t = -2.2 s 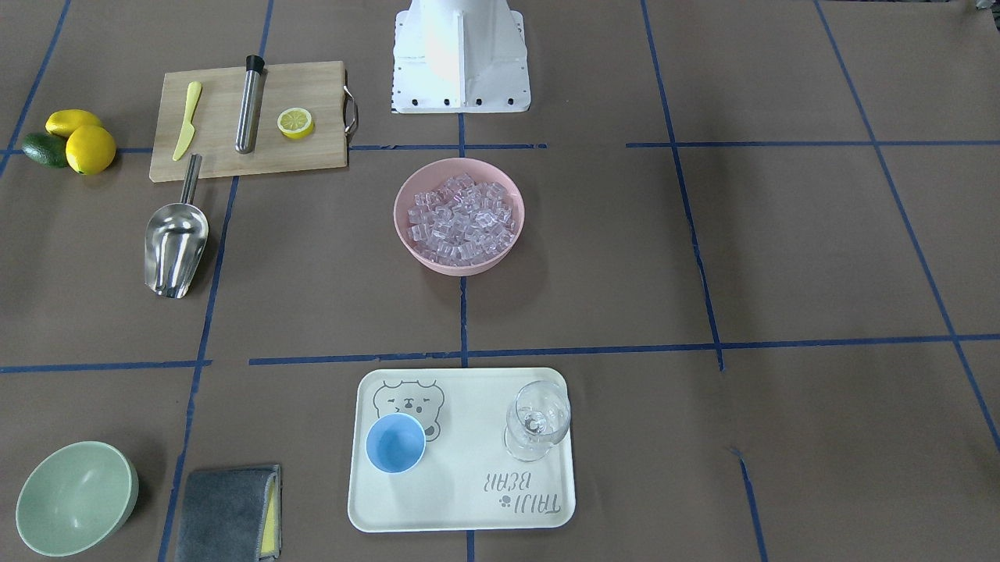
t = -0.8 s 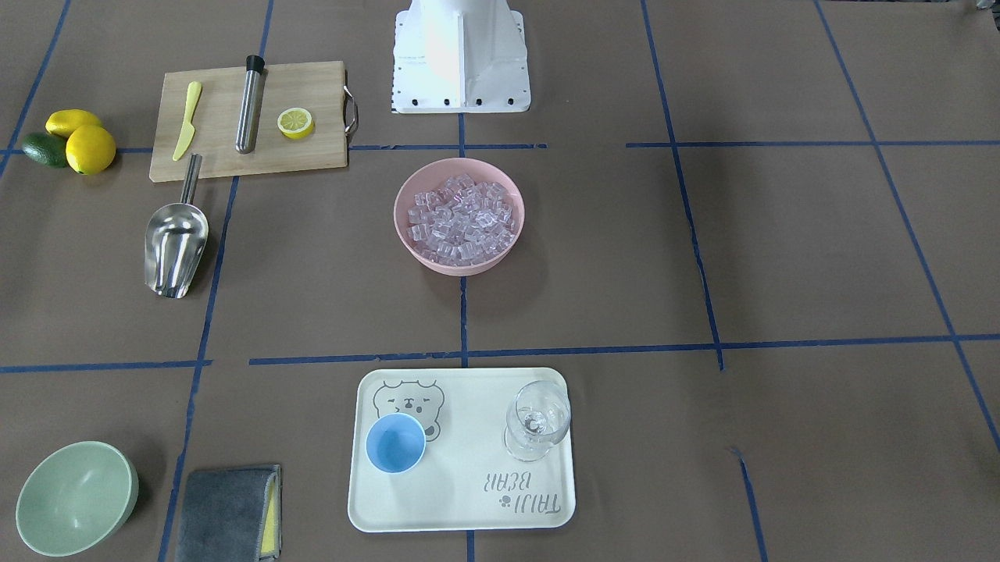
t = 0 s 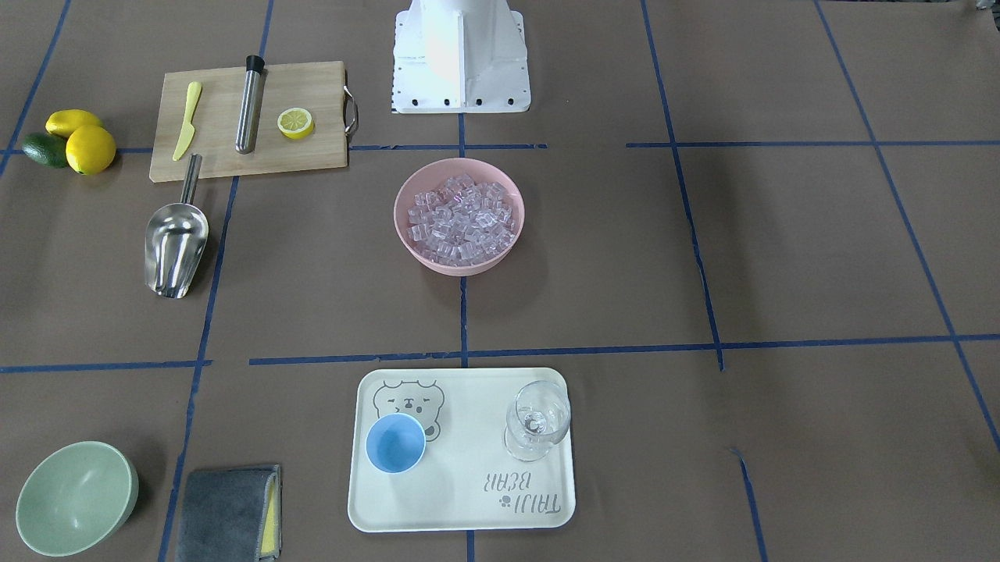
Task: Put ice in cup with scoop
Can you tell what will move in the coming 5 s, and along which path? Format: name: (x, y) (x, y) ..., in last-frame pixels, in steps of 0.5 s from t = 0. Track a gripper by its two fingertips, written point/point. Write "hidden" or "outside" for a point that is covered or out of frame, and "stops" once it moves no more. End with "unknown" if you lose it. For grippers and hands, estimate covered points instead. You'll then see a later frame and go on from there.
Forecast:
robot's left gripper: outside (906, 278)/(857, 229) (761, 273)/(735, 221) (635, 268)/(623, 218) (551, 257)/(543, 212) (513, 252)/(504, 209) stops
robot's right gripper: outside outside outside outside outside (6, 191)/outside (67, 168)/(5, 175) (155, 166)/(99, 168) (223, 167)/(171, 169) (228, 171)/(179, 173) (219, 170)/(172, 174)

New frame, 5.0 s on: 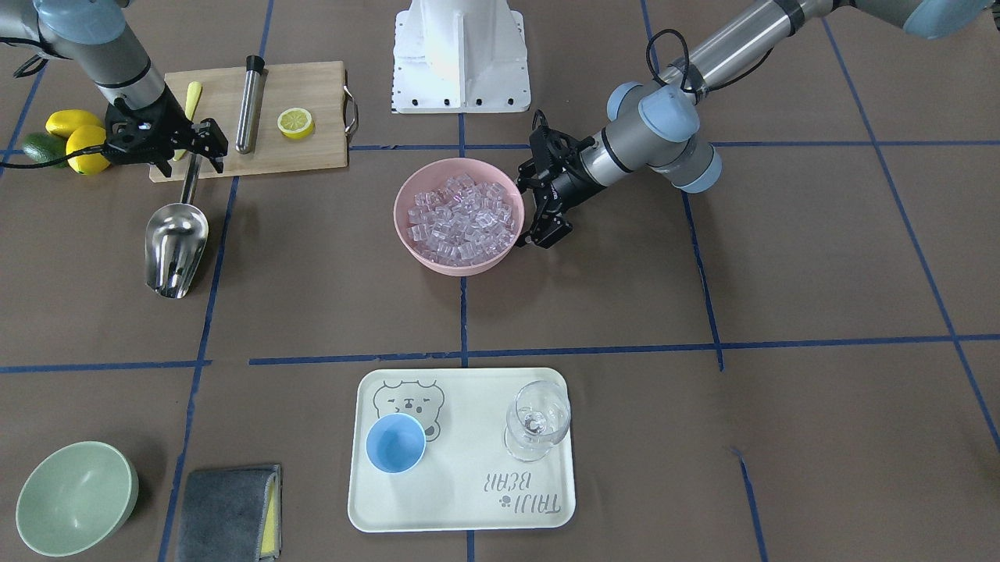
metal ice scoop: (178, 239) (178, 239) (180, 239) (184, 239) (187, 239) (198, 237) (209, 233) (217, 220) (239, 206) (298, 188) (341, 176)
robot's right gripper: (220, 170)/(172, 174) (226, 178)/(182, 180) (222, 180)/(178, 182) (214, 181)/(174, 182) (204, 182)/(190, 183) (205, 183)/(192, 184) (192, 187)/(179, 193) (166, 184)/(156, 194) (187, 177)/(177, 186) (245, 142)/(235, 152) (301, 100)/(291, 109)

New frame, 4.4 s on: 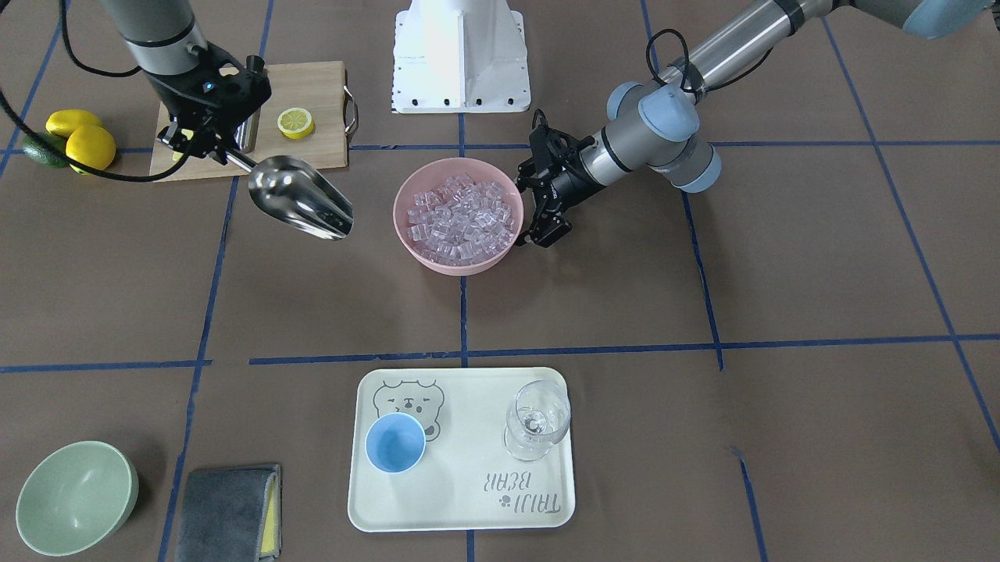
metal ice scoop: (291, 190) (333, 178) (376, 165) (399, 161) (403, 164) (407, 166) (413, 175) (419, 186) stops
robot's right gripper: (233, 151)/(223, 161) (291, 103)/(281, 112) (332, 95)/(323, 104) (349, 102)/(340, 111) (344, 96)/(336, 105) (351, 106)/(344, 114) (363, 129)/(356, 138) (365, 151)/(359, 159) stops

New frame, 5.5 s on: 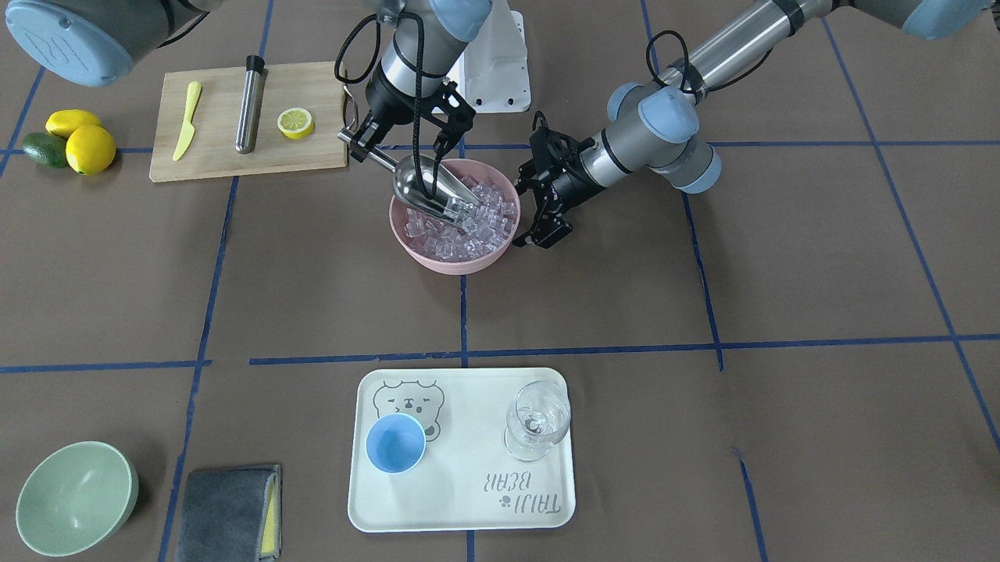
metal ice scoop: (428, 183) (434, 186) (436, 185) (439, 185) (439, 185) (425, 191) (382, 235) (350, 294) (319, 355) (330, 369) (340, 384)
portion of clear ice cubes: (469, 214) (474, 215) (476, 213) (477, 210) (476, 208) (459, 216) (411, 265) (376, 327) (342, 389) (351, 401) (360, 413)
robot's right gripper: (363, 149)/(357, 157) (368, 151)/(362, 160) (370, 153)/(364, 162) (371, 160)/(365, 169) (374, 160)/(367, 169) (365, 164)/(356, 172) (330, 184)/(317, 191) (301, 241)/(286, 249) (278, 278)/(262, 285) (276, 291)/(261, 299) (294, 302)/(279, 310)

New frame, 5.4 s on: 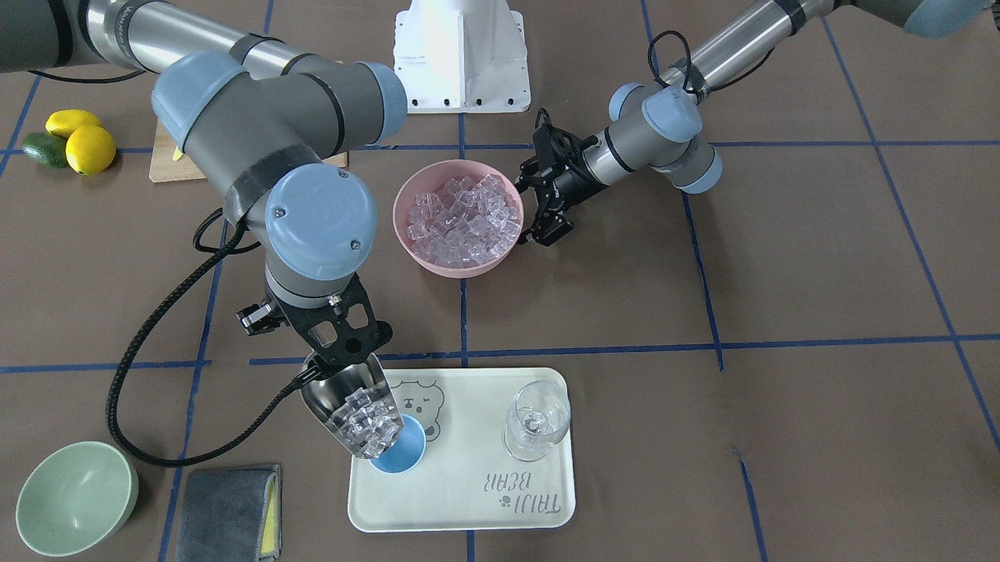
metal ice scoop: (348, 395) (346, 391) (344, 387) (342, 378) (340, 370) (320, 363) (287, 357) (252, 347) (201, 309) (150, 271) (107, 236)
portion of clear ice cubes: (367, 421) (365, 416) (364, 412) (378, 427) (392, 442) (398, 448) stops
robot's right gripper: (302, 309)/(287, 317) (294, 305)/(279, 314) (285, 295)/(271, 304) (279, 283)/(264, 293) (277, 284)/(262, 294) (275, 285)/(260, 295) (272, 282)/(255, 291) (223, 238)/(203, 244) (136, 161)/(117, 165) (95, 161)/(78, 164) (130, 169)/(116, 170)

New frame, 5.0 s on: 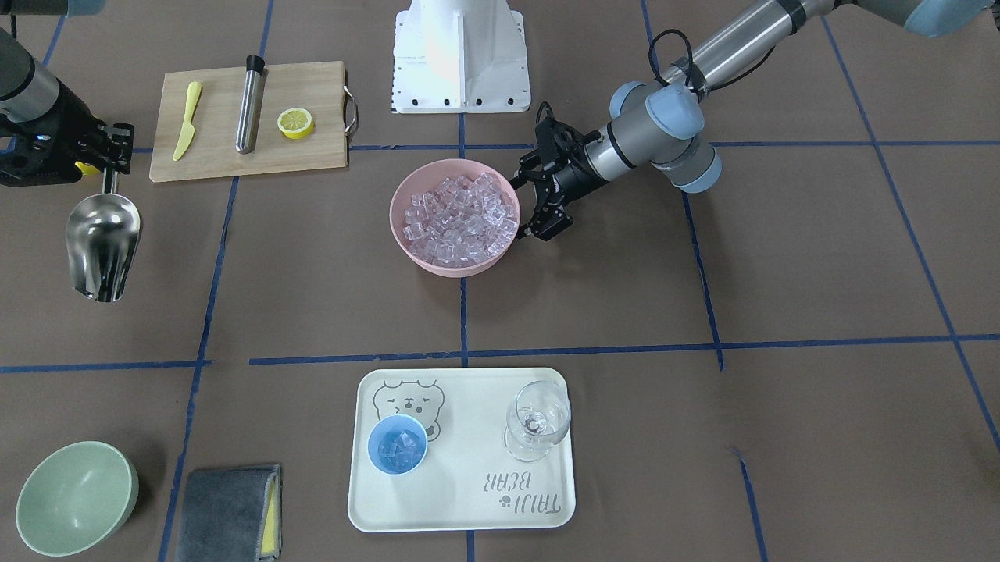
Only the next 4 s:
metal ice scoop: (103, 236) (150, 243) (171, 246) stops
robot's left gripper: (509, 241)/(499, 198) (509, 242)/(500, 198) (509, 241)/(500, 198) (508, 242)/(498, 199) (506, 241)/(497, 198) (507, 241)/(497, 198) (507, 241)/(497, 197) (529, 260)/(514, 217) (624, 312)/(595, 268)
robot's right gripper: (126, 169)/(111, 169) (179, 184)/(166, 185) (190, 189)/(177, 190) (207, 194)/(178, 194) (198, 201)/(140, 201) (91, 223)/(19, 229) outside outside outside

